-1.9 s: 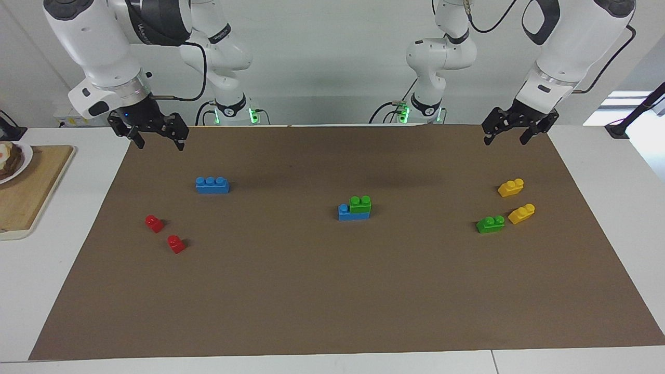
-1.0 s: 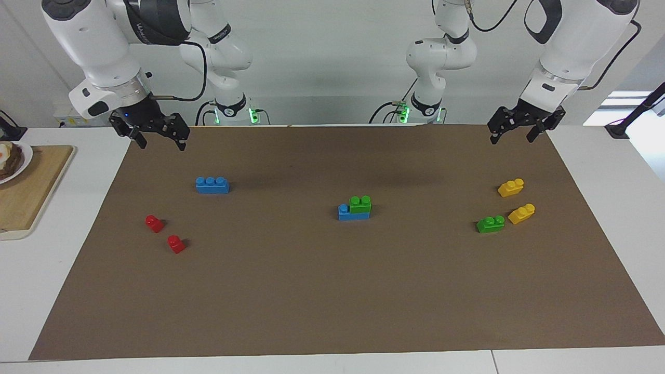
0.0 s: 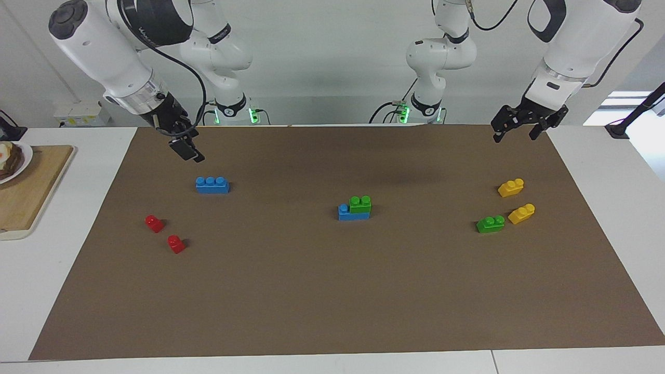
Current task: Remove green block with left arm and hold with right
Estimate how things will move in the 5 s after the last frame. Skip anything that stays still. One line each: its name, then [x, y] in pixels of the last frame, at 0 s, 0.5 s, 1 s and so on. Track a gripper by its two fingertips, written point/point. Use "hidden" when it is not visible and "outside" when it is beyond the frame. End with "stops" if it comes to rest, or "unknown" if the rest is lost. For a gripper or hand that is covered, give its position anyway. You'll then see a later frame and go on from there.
robot's left gripper: [499, 139]/[532, 136] [485, 146]/[513, 136] [472, 154]/[492, 138] [464, 154]/[483, 137] [463, 155]/[476, 135] [452, 156]/[456, 132] [439, 154]/[442, 129] [418, 153]/[417, 127] [402, 159]/[397, 135] [392, 182]/[383, 158] [381, 201]/[371, 177]
robot's right gripper: [197, 137]/[202, 160] [222, 141]/[224, 165] [244, 156]/[247, 181] [270, 170]/[273, 194] [294, 182]/[297, 205] [313, 186]/[315, 209] [324, 187]/[327, 209] [333, 192]/[336, 213] [335, 197]/[337, 218] [340, 198]/[342, 219] [346, 203]/[349, 223]

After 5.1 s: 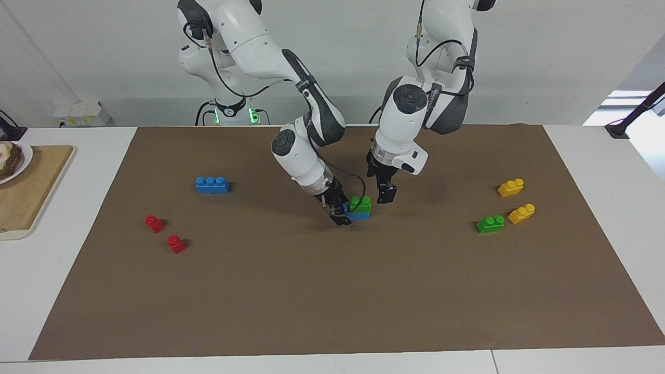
green block: [359, 205] [359, 205] [359, 206] [359, 207] [359, 207] [359, 207] [370, 189] [401, 164] [444, 148] [471, 153] [484, 169]
long blue block: [354, 213] [354, 213] [354, 215] [354, 215] [354, 215] [354, 215] [354, 215] [351, 218] [302, 220] [244, 217] [231, 218]
robot's left gripper: [380, 203]/[371, 178] [370, 213]/[362, 188] [370, 214]/[362, 189] [366, 216]/[358, 192] [363, 217]/[354, 196] [360, 214]/[356, 204] [368, 201]/[364, 192] [398, 171]/[399, 162] [444, 150]/[450, 143] [465, 154]/[473, 151] [485, 171]/[495, 169]
robot's right gripper: [346, 204]/[349, 224] [343, 208]/[345, 227] [344, 214]/[345, 223] [344, 215]/[345, 223] [344, 215]/[345, 223] [344, 215]/[345, 223] [344, 215]/[345, 223] [343, 217]/[344, 226] [296, 222]/[296, 232] [226, 216]/[226, 227] [220, 218]/[219, 227]

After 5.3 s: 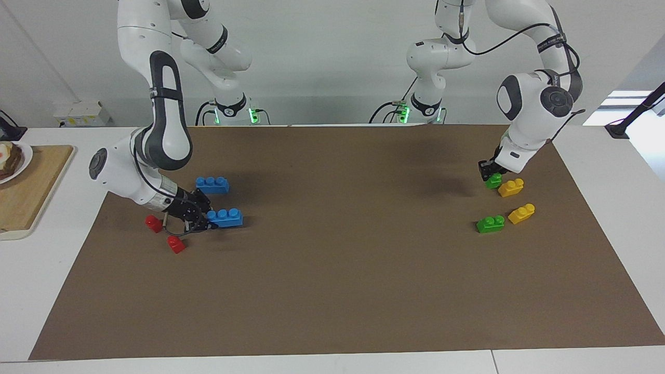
green block: [492, 179] [490, 183] [487, 187] [483, 189] stops
robot's left gripper: [485, 179]/[496, 177] [485, 183]/[494, 181] [481, 189]/[489, 187] [478, 190]/[487, 188] [475, 190]/[483, 188] [472, 191]/[486, 187] [471, 188]/[494, 184] [481, 180]/[506, 175] [483, 174]/[509, 170] [498, 143]/[527, 138] [500, 138]/[530, 135]
robot's right gripper: [217, 218]/[217, 227] [214, 218]/[213, 227] [214, 219]/[213, 228] [215, 219]/[213, 229] [212, 206]/[208, 229] [202, 195]/[198, 221] [187, 184]/[195, 205] [163, 171]/[189, 181] [146, 151]/[181, 153] [139, 142]/[177, 143] [131, 141]/[169, 144]

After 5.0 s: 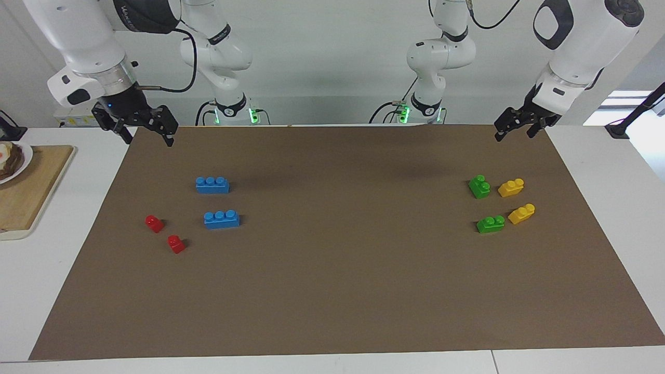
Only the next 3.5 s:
robot's left gripper: [500, 138]/[530, 135] [495, 150]/[526, 147] [492, 149]/[523, 146] [495, 149]/[528, 147] [483, 149]/[517, 147] [487, 148]/[521, 147] stops

